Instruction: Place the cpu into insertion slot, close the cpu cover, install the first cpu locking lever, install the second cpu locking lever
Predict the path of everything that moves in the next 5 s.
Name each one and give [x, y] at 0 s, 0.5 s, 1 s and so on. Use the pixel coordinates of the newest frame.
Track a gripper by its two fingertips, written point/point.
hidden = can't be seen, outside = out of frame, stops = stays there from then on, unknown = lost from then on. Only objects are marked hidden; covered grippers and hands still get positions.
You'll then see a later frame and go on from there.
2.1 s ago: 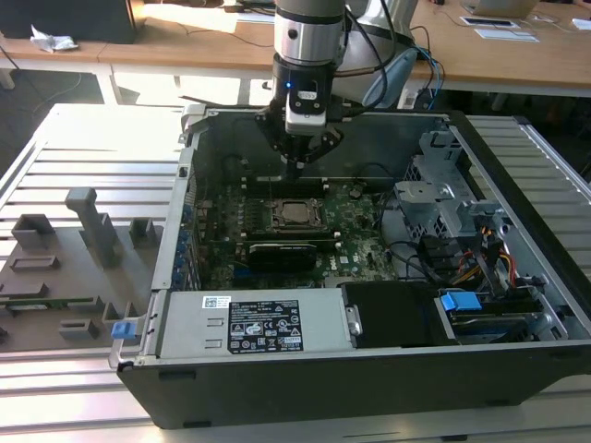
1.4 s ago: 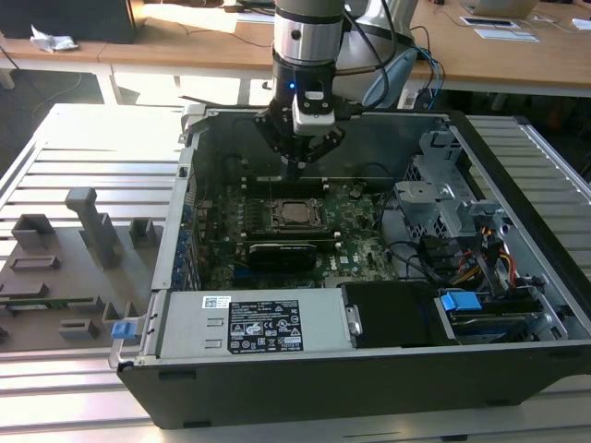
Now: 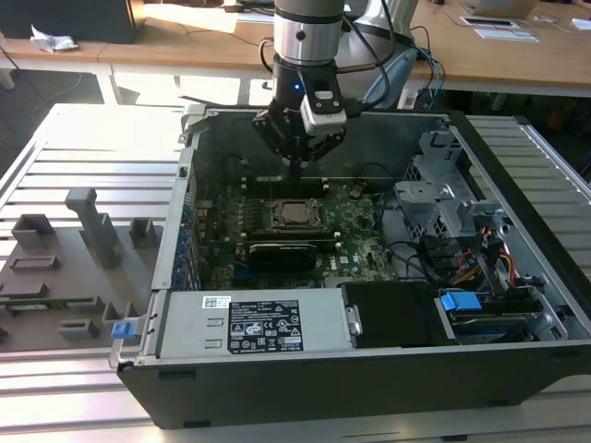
gripper: [296, 179]/[296, 179] [297, 179]/[296, 179] [297, 179]/[297, 179] [297, 179]/[297, 179] [298, 179]/[297, 179] [298, 179]/[298, 179] [298, 179]/[298, 179] [299, 179]/[298, 179] [298, 179]/[297, 179] [288, 179]/[288, 179] [275, 178]/[275, 179]

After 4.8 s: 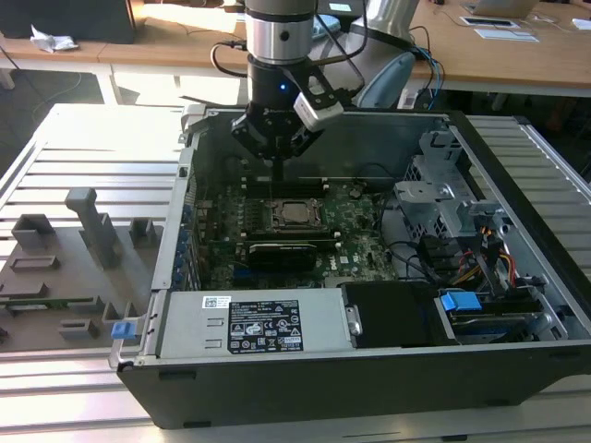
first metal cpu locking lever: [271, 186] [271, 186] [271, 186] [271, 186] [271, 186] [271, 186] [272, 186] [279, 187] [290, 191] stops
gripper: [280, 179]/[280, 179] [273, 174]/[272, 175] [269, 169]/[269, 169] [265, 167]/[265, 167] [263, 169]/[262, 169] [263, 171]/[263, 171] [268, 171]/[267, 172] [275, 171]/[274, 171] [278, 172]/[277, 172] stops

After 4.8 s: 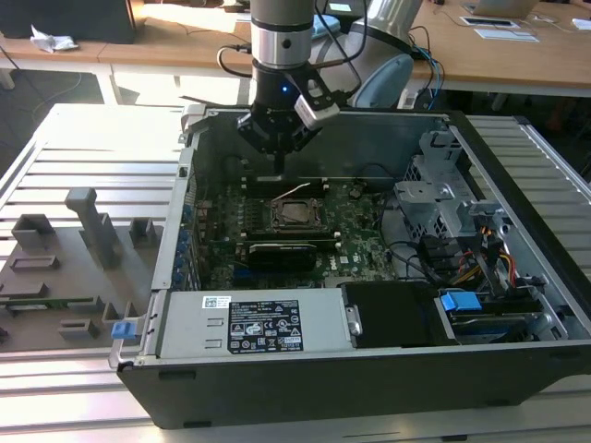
gripper: [280, 172]/[279, 172] [280, 175]/[279, 175] [280, 178]/[280, 178] [280, 180]/[280, 180] [280, 184]/[280, 184] [280, 190]/[280, 190] [281, 190]/[281, 190] [283, 192]/[282, 192] [284, 193]/[283, 193] [285, 194]/[285, 194] [291, 195]/[291, 195]

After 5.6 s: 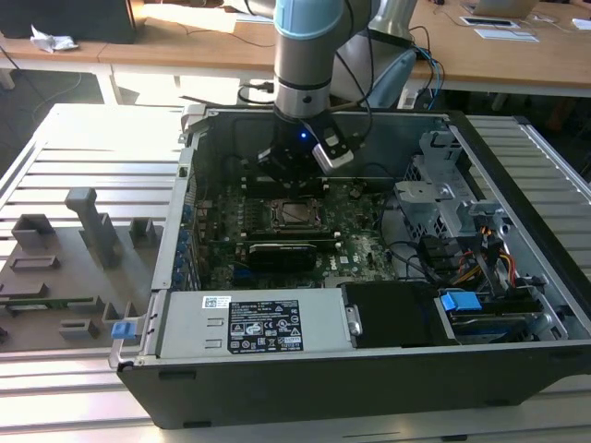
gripper: [295, 196]/[294, 196] [298, 197]/[297, 197] [301, 197]/[300, 197] [302, 197]/[302, 197] [303, 198]/[303, 198] [304, 198]/[303, 198] [304, 196]/[304, 196] [304, 197]/[304, 197] [304, 199]/[303, 199] stops

